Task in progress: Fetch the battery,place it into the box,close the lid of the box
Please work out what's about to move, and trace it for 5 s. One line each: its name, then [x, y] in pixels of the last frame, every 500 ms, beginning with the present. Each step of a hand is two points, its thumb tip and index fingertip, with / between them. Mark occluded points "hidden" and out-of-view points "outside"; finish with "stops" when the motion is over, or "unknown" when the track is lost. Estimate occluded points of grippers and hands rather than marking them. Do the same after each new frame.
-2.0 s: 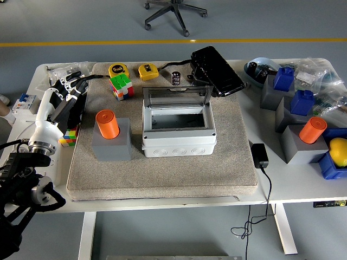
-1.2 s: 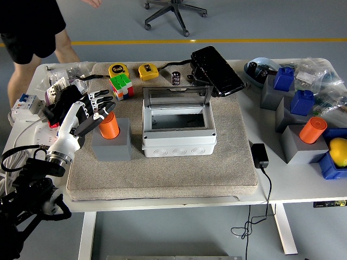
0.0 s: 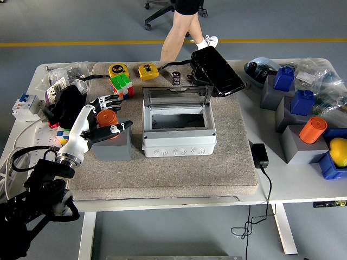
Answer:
orange cylindrical battery: [109, 125] [109, 125] [109, 125] [111, 122] [121, 109] [149, 104] [180, 113] [192, 118] [191, 117] [183, 115] [174, 115]
white and black robot hand: [132, 122]/[119, 96] [134, 123]/[123, 105] [130, 113]/[118, 110] [130, 107]/[120, 106] [144, 101]/[133, 96] [173, 107]/[165, 95] [200, 121]/[196, 102] [209, 130]/[208, 108] [208, 128]/[206, 107] [208, 127]/[208, 109] [211, 138]/[216, 100]

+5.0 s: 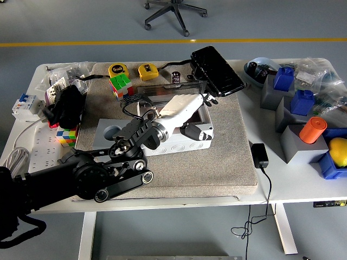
orange cylindrical battery: [174, 115] [170, 115] [169, 118] [180, 117] [186, 115] [175, 116] [175, 116] [174, 116] [171, 117] [167, 120] [161, 123]
white and black robot hand: [211, 138]/[216, 100] [201, 127]/[196, 94] [171, 127]/[163, 105] [188, 133]/[180, 111] [220, 128]/[213, 107] [219, 113]/[211, 89] [203, 126]/[196, 104] [190, 130]/[182, 109] [182, 129]/[174, 109] [174, 126]/[166, 107] [175, 112]/[167, 92]
human hand with bracelet on the left: outside outside outside outside outside [111, 2]/[112, 6] [98, 18]/[99, 23] [86, 30]/[83, 32] [84, 41]/[80, 43] [85, 43]/[81, 45] [85, 44]/[83, 47]
human hand with watch on the right: outside outside outside outside outside [198, 2]/[200, 8] [162, 62]/[166, 74] [155, 85]/[163, 96] stops

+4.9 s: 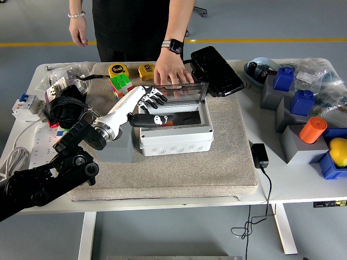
tinted transparent box lid: [173, 94] [173, 94] [173, 94] [174, 108] [175, 114] stops
white and black robot hand: [174, 118]/[166, 97] [176, 89]/[167, 70] [177, 99]/[169, 77] [182, 116]/[173, 97] [183, 109]/[174, 93] [144, 65]/[136, 55] [103, 55]/[95, 48] [81, 53]/[74, 47] [82, 58]/[74, 52] [82, 64]/[75, 58] [81, 62]/[73, 56]
human hand with bracelet on the left: [85, 44]/[82, 47] [86, 44]/[83, 48] [83, 43]/[82, 47] [85, 42]/[83, 46] [87, 31]/[86, 35] outside outside outside outside outside outside
human hand with watch on the right: [157, 86]/[164, 98] [150, 83]/[157, 99] [147, 84]/[154, 97] [148, 83]/[154, 97] [147, 82]/[155, 98] [94, 50]/[98, 57] outside outside outside outside outside

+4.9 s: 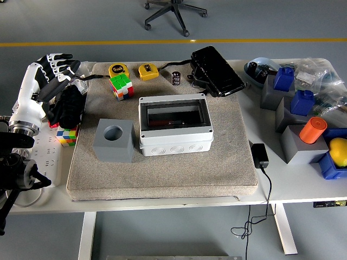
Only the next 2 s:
white and black robot hand: [80, 62]/[73, 56] [84, 63]/[76, 57] [88, 65]/[81, 59] stops

